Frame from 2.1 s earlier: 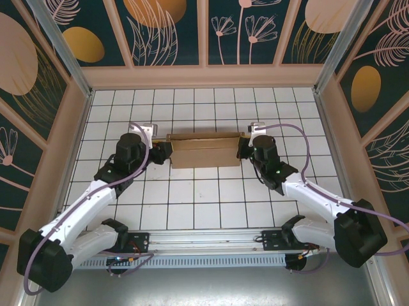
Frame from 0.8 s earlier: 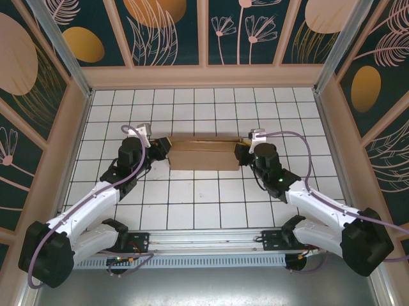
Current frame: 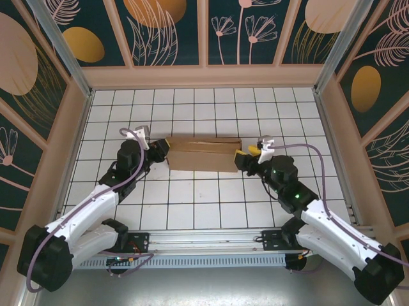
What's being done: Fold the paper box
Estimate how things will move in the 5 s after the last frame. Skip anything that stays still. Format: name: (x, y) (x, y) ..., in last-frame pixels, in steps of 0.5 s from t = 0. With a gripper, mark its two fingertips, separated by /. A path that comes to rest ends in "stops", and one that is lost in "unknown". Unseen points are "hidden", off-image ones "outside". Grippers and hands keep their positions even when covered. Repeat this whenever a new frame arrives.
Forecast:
robot's right gripper: (237, 151)/(248, 147) (245, 134)/(252, 136) (237, 128)/(243, 131) (239, 140)/(241, 141) (239, 138)/(246, 141) (239, 143)/(241, 144) (238, 137)/(249, 129) (230, 152)/(235, 131) (230, 151)/(232, 138) (235, 129)/(253, 112) (242, 122)/(255, 122)

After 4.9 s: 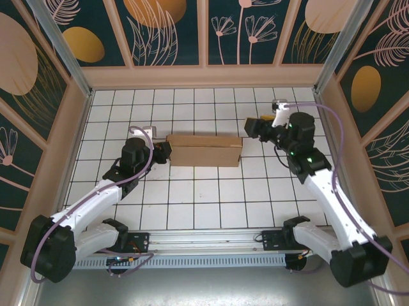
brown cardboard box: (204, 150) (204, 149) (206, 144) (206, 137) (207, 142) (208, 152) (208, 150) (206, 139) (206, 135) stops
robot's left gripper: (166, 143)/(169, 143) (166, 143)/(170, 143) (168, 139)/(172, 138) (172, 126)/(175, 126) (172, 143)/(175, 143) (171, 159)/(182, 159) (174, 154)/(182, 153) (175, 137)/(181, 136) (126, 130)/(151, 128) (107, 147)/(130, 143) (109, 138)/(132, 135)
robot's right gripper: (246, 119)/(260, 118) (236, 144)/(243, 146) (237, 137)/(240, 138) (241, 124)/(243, 125) (239, 144)/(242, 144) (232, 161)/(247, 162) (234, 155)/(242, 158) (232, 135)/(239, 137) (250, 130)/(272, 129) (281, 148)/(304, 152) (277, 134)/(299, 137)

